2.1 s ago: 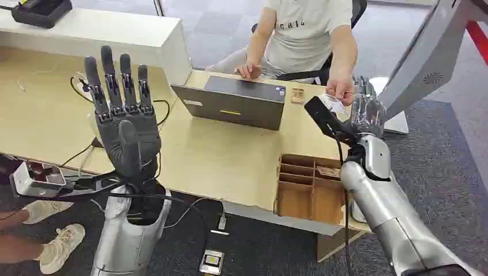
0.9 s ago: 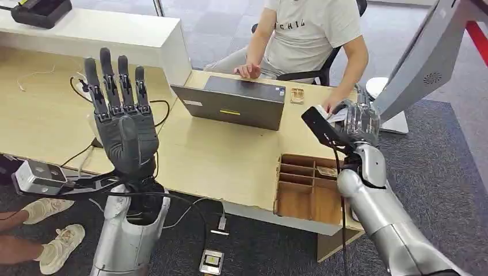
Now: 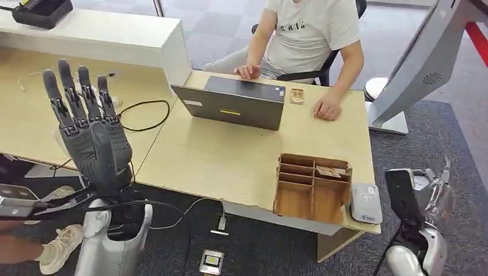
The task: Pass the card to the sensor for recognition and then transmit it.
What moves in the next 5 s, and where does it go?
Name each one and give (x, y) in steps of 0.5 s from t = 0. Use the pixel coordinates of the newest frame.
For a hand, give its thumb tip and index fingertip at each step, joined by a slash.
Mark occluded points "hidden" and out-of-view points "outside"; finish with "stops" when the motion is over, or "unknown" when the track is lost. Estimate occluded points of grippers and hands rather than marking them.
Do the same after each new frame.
white card: (419, 181) (405, 197) (387, 204) (380, 213) (379, 209) (378, 204) (394, 169) (391, 130) (370, 117) (346, 111) (326, 102)
left robot hand: (98, 126)/(48, 72) (82, 130)/(23, 75) (76, 131)/(18, 75) (75, 131)/(16, 75) (75, 131)/(16, 74) (74, 131)/(15, 73) (83, 131)/(29, 69) (102, 127)/(56, 65) (113, 126)/(71, 64) (121, 124)/(82, 64) (127, 123)/(90, 64)
right robot hand: (413, 188)/(413, 175) (401, 203)/(400, 188) (386, 211)/(387, 198) (380, 218)/(382, 207) (378, 215)/(380, 203) (377, 211)/(378, 199) (392, 176)/(391, 162) (387, 138)/(383, 122) (368, 126)/(367, 109) (347, 121)/(350, 104) (330, 118)/(338, 97)
human hand on the right: (316, 107)/(315, 115) (316, 107)/(314, 115) (315, 108)/(313, 116) (315, 108)/(313, 116) (315, 108)/(313, 116) (314, 108)/(313, 117) (315, 108)/(313, 116) (316, 102)/(314, 110) (319, 99)/(320, 108) (323, 96)/(326, 107) (325, 91)/(329, 103)

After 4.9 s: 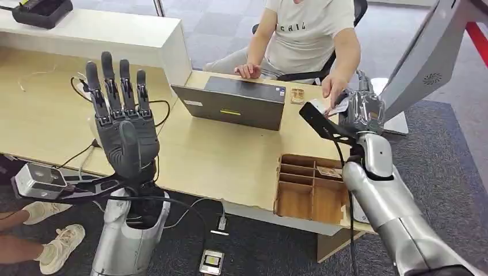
white card: (326, 107) (323, 82) (300, 83) (297, 85) (304, 82) (305, 82) (305, 82) (306, 82) (309, 83) (305, 81) (301, 79)
tan printed card: (329, 172) (329, 172) (329, 172) (329, 172) (329, 172) (329, 172) (329, 172) (329, 172) (329, 172) (330, 167) (331, 162)
left robot hand: (127, 124)/(91, 64) (125, 121)/(88, 63) (119, 124)/(79, 68) (99, 125)/(49, 75) (79, 136)/(16, 82) (69, 139)/(2, 78) (74, 140)/(11, 74) (85, 136)/(27, 72) (94, 135)/(38, 69) (95, 133)/(40, 69) (96, 130)/(43, 68)
right robot hand: (330, 117)/(337, 99) (329, 123)/(344, 89) (329, 129)/(352, 96) (318, 178)/(355, 139) (313, 197)/(348, 152) (314, 194)/(355, 148) (318, 189)/(359, 144) (316, 190)/(349, 146) (312, 194)/(329, 151) (314, 187)/(331, 155) (316, 181)/(333, 159)
human hand on the right: (326, 94)/(332, 106) (320, 82)/(320, 91) (307, 82)/(304, 88) (299, 85)/(295, 91) (297, 87)/(293, 93) (296, 88)/(292, 95) (296, 88)/(292, 95) (296, 88)/(293, 95) (303, 87)/(294, 91) (302, 82)/(292, 84) (300, 77)/(290, 77)

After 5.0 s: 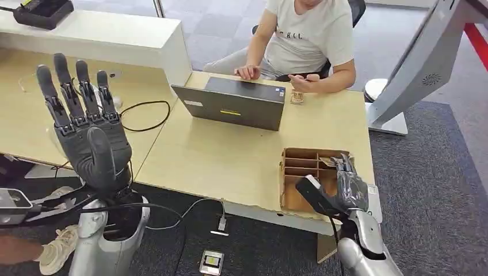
white card: (301, 79) (301, 81) (302, 83) (309, 84) (315, 84) stops
left robot hand: (96, 130)/(43, 68) (96, 130)/(43, 68) (97, 130)/(44, 68) (101, 129)/(51, 68) (106, 128)/(57, 68) (107, 127)/(58, 68) (104, 128)/(56, 68) (102, 126)/(52, 69) (100, 126)/(49, 70) stops
right robot hand: (316, 181)/(333, 159) (321, 179)/(331, 162) (329, 173)/(334, 160) (352, 148)/(358, 132) (374, 123)/(382, 105) (373, 130)/(380, 95) (335, 152)/(352, 117) (323, 160)/(340, 133) (325, 165)/(332, 153) (323, 168)/(327, 157) (320, 172)/(326, 156)
human hand on the right: (300, 77)/(290, 77) (299, 80)/(288, 81) (299, 83)/(288, 86) (303, 88)/(297, 94) (308, 94)/(306, 101) stops

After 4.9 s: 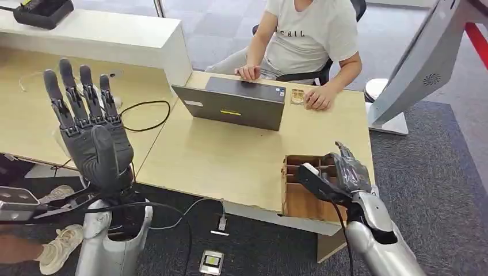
left robot hand: (100, 129)/(50, 72) (101, 130)/(52, 74) (102, 131)/(53, 76) (103, 133)/(55, 77) (103, 134)/(56, 77) (104, 136)/(56, 78) (104, 137)/(56, 80) (101, 138)/(51, 81) (98, 138)/(47, 80) stops
right robot hand: (320, 172)/(325, 158) (318, 174)/(331, 148) (325, 175)/(332, 162) (328, 176)/(334, 167) (328, 173)/(339, 154) (332, 171)/(348, 144) (343, 169)/(361, 140) (341, 168)/(356, 138) (332, 169)/(339, 151) (330, 170)/(334, 160) (334, 168)/(338, 158)

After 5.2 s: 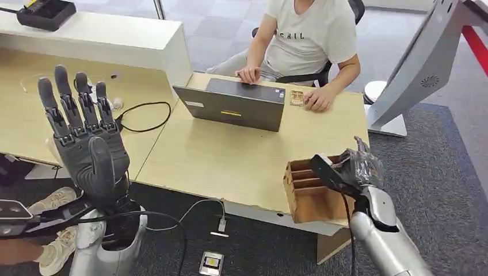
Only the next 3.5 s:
tan printed card: (341, 162) (349, 136) (349, 118) (332, 115) (314, 112) (309, 114) (306, 117) (306, 118)
left robot hand: (96, 140)/(44, 79) (95, 139)/(42, 79) (95, 140)/(43, 77) (104, 136)/(56, 74) (112, 133)/(69, 71) (115, 132)/(73, 72) stops
right robot hand: (336, 166)/(340, 156) (351, 142)/(346, 129) (349, 125)/(343, 111) (333, 121)/(328, 108) (316, 116)/(313, 105) (311, 118)/(307, 108) (309, 121)/(304, 111) (309, 122)/(304, 112)
human hand on the right: (306, 98)/(306, 107) (305, 97)/(306, 105) (306, 96)/(307, 104) (303, 91)/(308, 101) (300, 86)/(310, 98) (302, 88)/(310, 98) stops

